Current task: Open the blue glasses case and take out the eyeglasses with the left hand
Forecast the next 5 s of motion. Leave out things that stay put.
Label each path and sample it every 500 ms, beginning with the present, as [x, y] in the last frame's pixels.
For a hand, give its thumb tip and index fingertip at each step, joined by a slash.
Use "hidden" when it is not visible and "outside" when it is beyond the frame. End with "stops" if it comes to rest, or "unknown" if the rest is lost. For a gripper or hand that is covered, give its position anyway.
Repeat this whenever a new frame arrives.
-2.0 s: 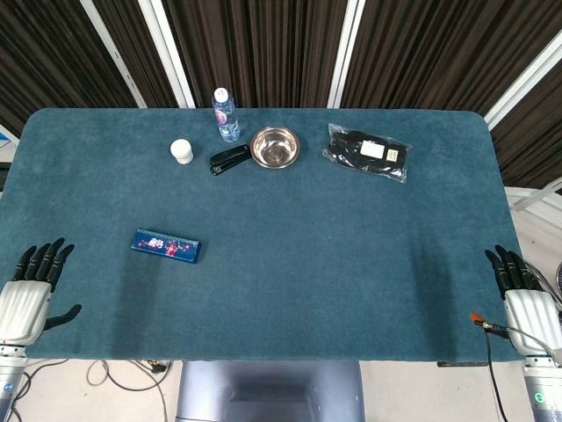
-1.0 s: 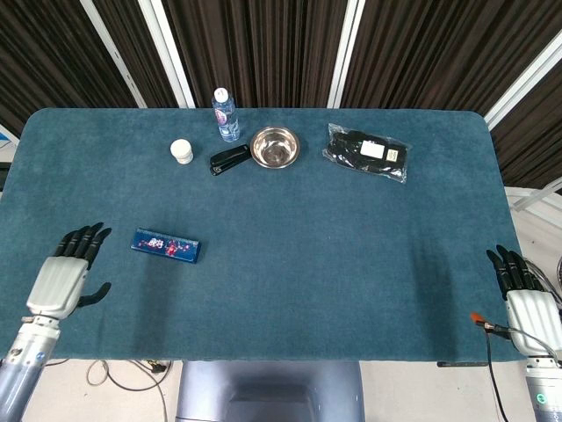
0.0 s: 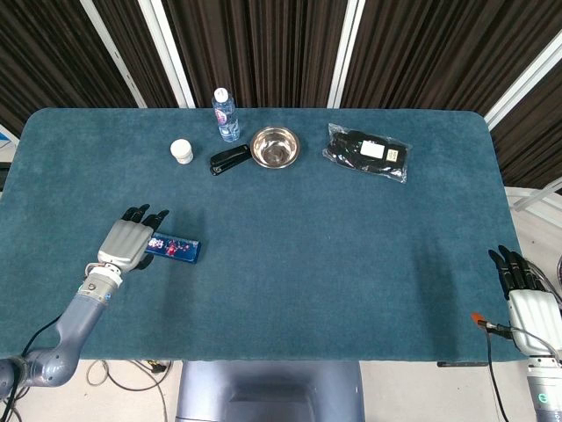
left robot hand: [153, 256]/[169, 211] [155, 255]/[171, 212] [157, 254]/[173, 214] [158, 253]/[174, 215] [158, 253]/[174, 216] [160, 253]/[174, 217] [161, 252]/[175, 218] [162, 250]/[176, 217] [162, 247]/[176, 214] [162, 242]/[175, 209] [159, 237]/[171, 203]

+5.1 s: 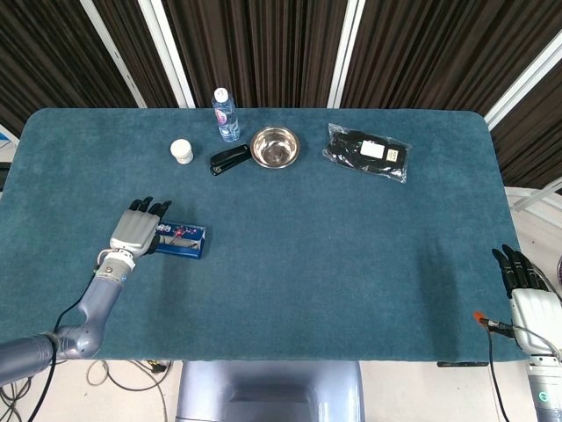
blue glasses case: [171, 238] [171, 238] [171, 238] [171, 238] [172, 238] [173, 236] [170, 234] [159, 239] [160, 251] [170, 260] [171, 262]
thin-framed eyeglasses: [170, 242] [170, 242] [170, 242] [170, 242] [170, 242] [171, 242] [170, 243] [167, 247] [172, 250] [182, 253] [183, 254]
left robot hand: [159, 236]/[170, 201] [160, 233]/[170, 197] [147, 248]/[159, 203] [131, 269]/[146, 217] [126, 278]/[146, 229] [134, 272]/[155, 233] [138, 278]/[159, 242] [143, 290]/[165, 255] [161, 296]/[186, 260] [182, 295]/[208, 259] [191, 286]/[215, 251]

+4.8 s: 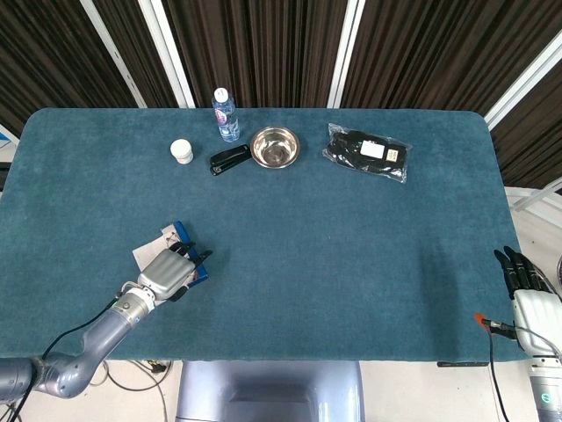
blue glasses case: [170, 260] [173, 266] [173, 266] [173, 266] [173, 266] [178, 264] [183, 260] [184, 256] stops
thin-framed eyeglasses: [183, 254] [184, 253] [184, 253] [184, 253] [184, 253] [186, 251] [188, 246] [189, 242] stops
left robot hand: [188, 287]/[212, 251] [197, 284]/[221, 250] [201, 282]/[224, 242] [197, 277]/[223, 230] [197, 273]/[224, 227] [205, 261]/[230, 222] [205, 251]/[226, 209] [201, 242]/[218, 200] [196, 237]/[211, 193] stops

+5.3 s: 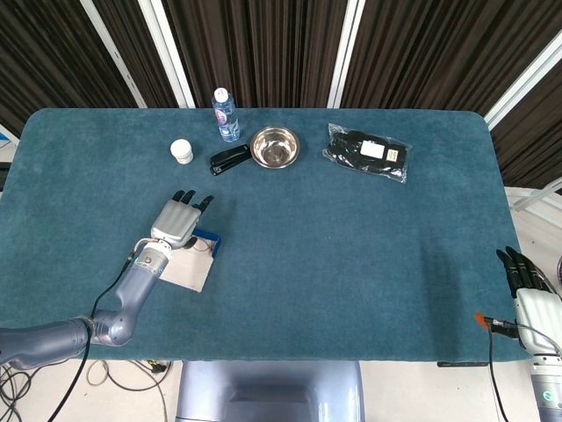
blue glasses case: [184, 254] [185, 253] [185, 253] [189, 256] [190, 255] [189, 253] [189, 252] [189, 250] [189, 249] [189, 246] [182, 241]
thin-framed eyeglasses: [190, 241] [190, 240] [190, 240] [191, 241] [191, 240] [187, 239] [187, 238] [187, 238] [186, 245] [182, 264] [174, 275]
left robot hand: [196, 237]/[212, 196] [196, 236]/[213, 198] [197, 236]/[213, 200] [197, 235]/[213, 201] [196, 234]/[213, 201] [192, 232]/[210, 202] [194, 231]/[212, 204] [195, 231]/[213, 204] [195, 229]/[214, 203] [193, 225]/[212, 201] [186, 220]/[204, 196]

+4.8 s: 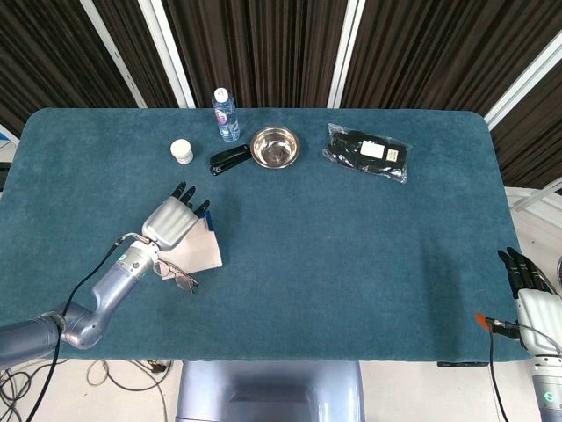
blue glasses case: [186, 244] [179, 237] stops
left robot hand: [191, 223]/[209, 200] [185, 219]/[204, 192] [181, 231]/[203, 195] [166, 259]/[187, 219] [157, 278]/[173, 243] [162, 277]/[174, 253] [163, 276]/[172, 260] [166, 275]/[173, 263] stops

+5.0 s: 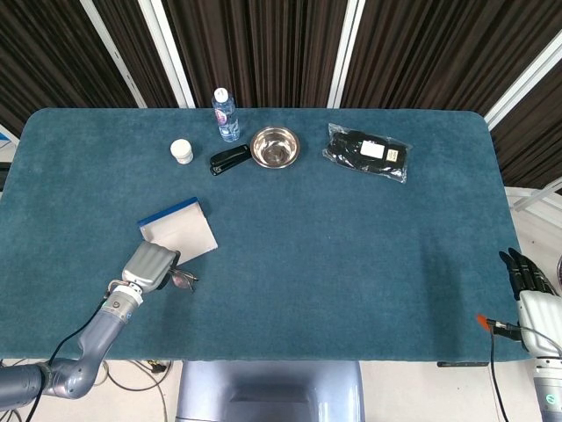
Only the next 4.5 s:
thin-framed eyeglasses: [172, 275] [172, 275] [171, 275] [171, 275] [178, 266] [202, 259] [227, 255] [241, 255] [246, 256] [247, 257]
left robot hand: [169, 274]/[174, 267] [169, 274]/[173, 268] [169, 274]/[173, 269] [169, 274]/[173, 269] [174, 268]/[178, 262] [197, 263]/[200, 257] [222, 260]/[225, 254] [238, 260]/[240, 252] [244, 261]/[246, 245] [240, 257]/[242, 230]

